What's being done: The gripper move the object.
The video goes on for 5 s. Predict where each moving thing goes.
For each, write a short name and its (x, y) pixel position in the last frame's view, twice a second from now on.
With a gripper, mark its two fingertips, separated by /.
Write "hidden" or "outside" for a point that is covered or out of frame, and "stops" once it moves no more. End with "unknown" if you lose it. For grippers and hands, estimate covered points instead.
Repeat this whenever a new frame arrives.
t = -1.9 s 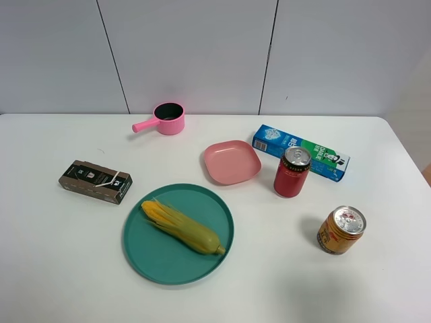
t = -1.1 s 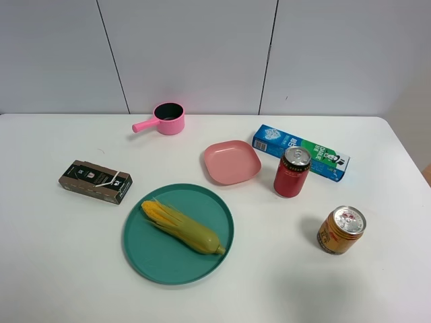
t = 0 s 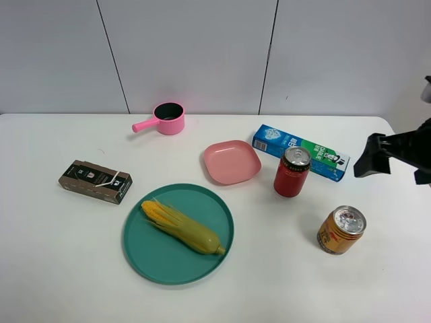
gold drink can: (341, 230) (341, 230) (341, 230) (342, 230) (336, 225) (301, 205) (206, 142) (130, 179) (82, 221) (80, 224) (87, 229)
black robot gripper: (356, 176)/(417, 184) (337, 196)/(391, 202) (333, 224)/(387, 226) (329, 226)/(379, 229) (320, 230)/(359, 230) (289, 211)/(321, 205) (195, 148)/(221, 136) (119, 189)/(141, 171) (75, 233)/(91, 215) (74, 239)/(90, 219) (82, 245)/(98, 224)

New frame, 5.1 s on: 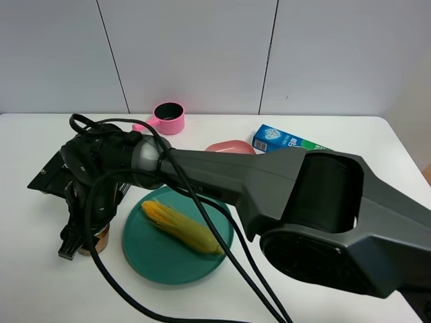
black robot gripper: (84, 246)/(100, 225) (87, 250)/(104, 226) (73, 243)/(96, 218) (66, 171)/(94, 164) (205, 36)/(224, 25) outside outside outside outside outside outside

